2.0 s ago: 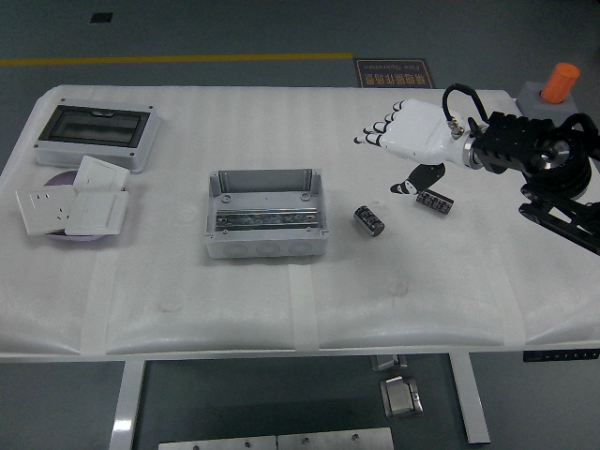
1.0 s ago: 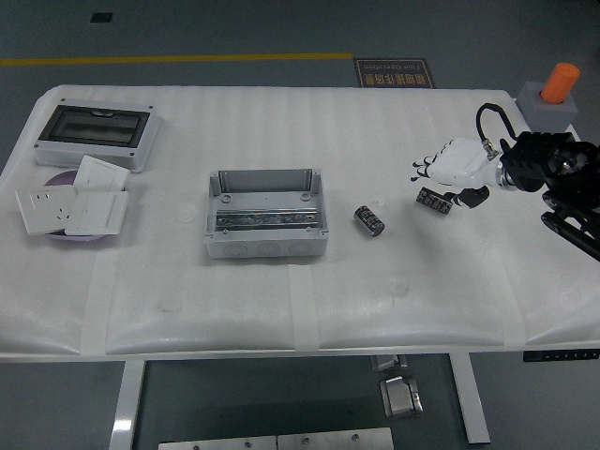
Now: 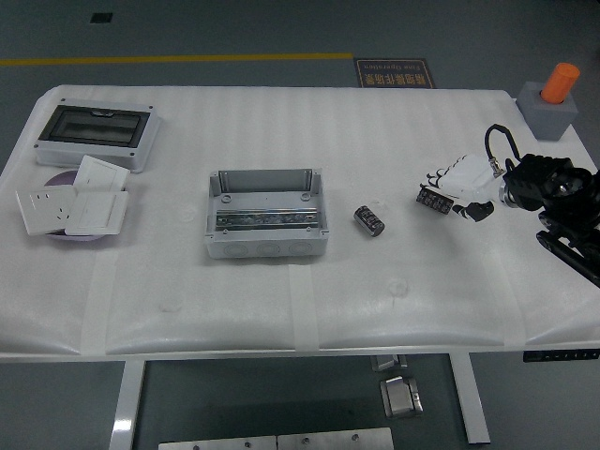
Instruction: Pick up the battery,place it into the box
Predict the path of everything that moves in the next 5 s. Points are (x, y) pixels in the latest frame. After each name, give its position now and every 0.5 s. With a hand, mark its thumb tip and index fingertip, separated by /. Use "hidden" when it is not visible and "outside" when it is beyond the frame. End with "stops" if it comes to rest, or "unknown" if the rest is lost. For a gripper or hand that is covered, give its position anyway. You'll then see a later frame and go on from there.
black cylindrical battery: (435, 201) (435, 201) (435, 201) (435, 201) (435, 201) (430, 202) (425, 207) stops
white robot hand: (453, 208)/(420, 187) (452, 203)/(420, 180) (450, 206)/(416, 183) (448, 206)/(415, 183) (449, 209)/(411, 183) (445, 204)/(415, 180) (436, 208)/(406, 187) (437, 202)/(407, 180) (437, 203)/(408, 180) (444, 227)/(410, 184) (438, 234)/(404, 183)
human hand on the left: outside outside outside (29, 86)/(23, 95) (141, 79)/(132, 84) (194, 35)/(186, 37) (195, 60)/(186, 65) (204, 82)/(195, 88) (206, 85)/(198, 90) stops
human hand on the right: outside outside outside outside (363, 152)/(393, 150) (414, 205)/(434, 188) (374, 148)/(409, 148) (370, 66)/(380, 68) (373, 67)/(376, 69) (372, 72)/(375, 75) (373, 72)/(376, 75)

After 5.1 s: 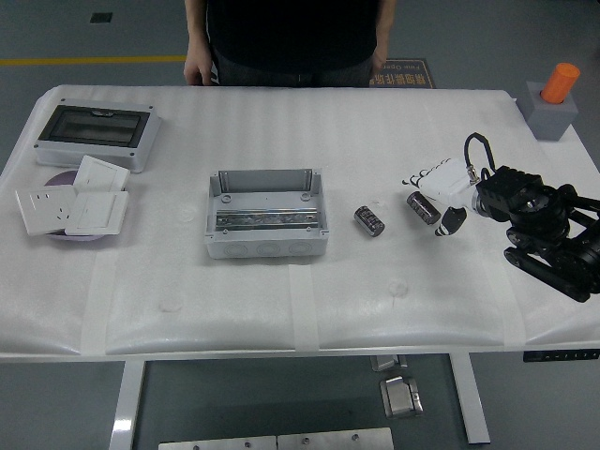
black cylindrical battery: (424, 208) (424, 208) (424, 210) (420, 208) (374, 186) (306, 178) (293, 215) (294, 224) stops
white robot hand: (436, 234)/(402, 183) (434, 231)/(404, 184) (434, 230)/(409, 191) (429, 226)/(409, 191) (379, 207)/(362, 166) (310, 197)/(294, 146) (298, 220)/(280, 156) (310, 221)/(297, 149) (365, 229)/(337, 161) (376, 208)/(347, 165) (378, 212)/(349, 175)
human hand on the left: (207, 83)/(200, 89) (207, 83)/(200, 89) (207, 83)/(199, 89) (207, 84)/(199, 89) (207, 84)/(200, 90) (207, 84)/(199, 90) (206, 84)/(199, 90) (206, 84)/(199, 90) (207, 84)/(200, 90) (208, 83)/(201, 89) (219, 44)/(214, 49)
human hand on the right: (373, 72)/(376, 75) (373, 73)/(375, 76) (372, 74)/(375, 77) (371, 75)/(374, 78) (371, 75)/(374, 78) (371, 75)/(374, 78) (371, 75)/(374, 78) (371, 75)/(374, 78) (371, 75)/(374, 78) (372, 74)/(375, 77) (378, 84)/(383, 86)

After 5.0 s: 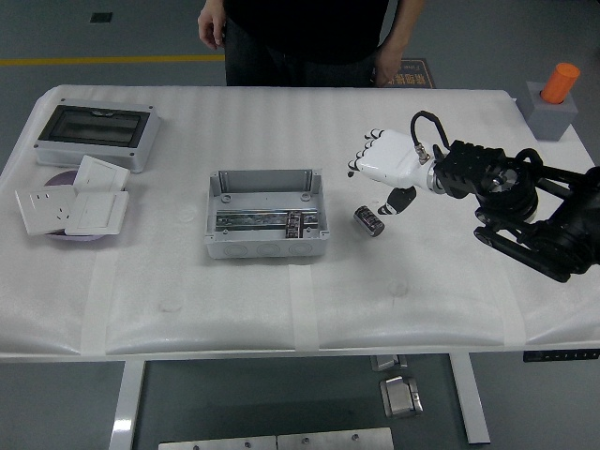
black cylindrical battery: (294, 225) (294, 225) (294, 225) (294, 225) (294, 225) (294, 225) (294, 225) (294, 225) (288, 229) (277, 235) (277, 234)
black cylindrical battery: (369, 221) (369, 221) (369, 221) (369, 221) (369, 221) (354, 207) (320, 172) (307, 176) (302, 200) (303, 223) (307, 227)
white robot hand: (378, 212)/(349, 175) (381, 221)/(353, 187) (381, 231)/(355, 198) (379, 238)/(356, 205) (376, 236)/(358, 205) (359, 222)/(344, 190) (324, 191)/(311, 153) (309, 194)/(300, 147) (299, 209)/(293, 145) (311, 193)/(320, 114) (365, 142)/(398, 67)
human hand on the left: (219, 44)/(214, 49) (183, 23)/(181, 28) (96, 5)/(89, 8) outside outside outside outside outside outside outside outside
human hand on the right: (378, 84)/(383, 86) (318, 79)/(328, 84) (189, 60)/(198, 69) (71, 76)/(81, 84) outside outside outside outside outside outside outside

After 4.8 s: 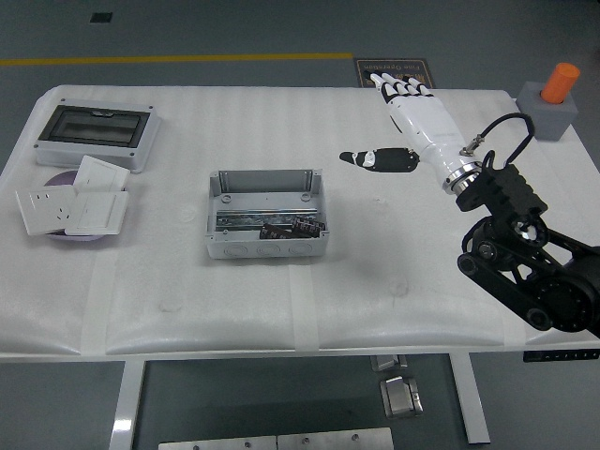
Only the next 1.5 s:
white robot hand: (339, 157)/(370, 76) (402, 120)/(439, 55) (446, 101)/(487, 45) (464, 97)/(508, 45)

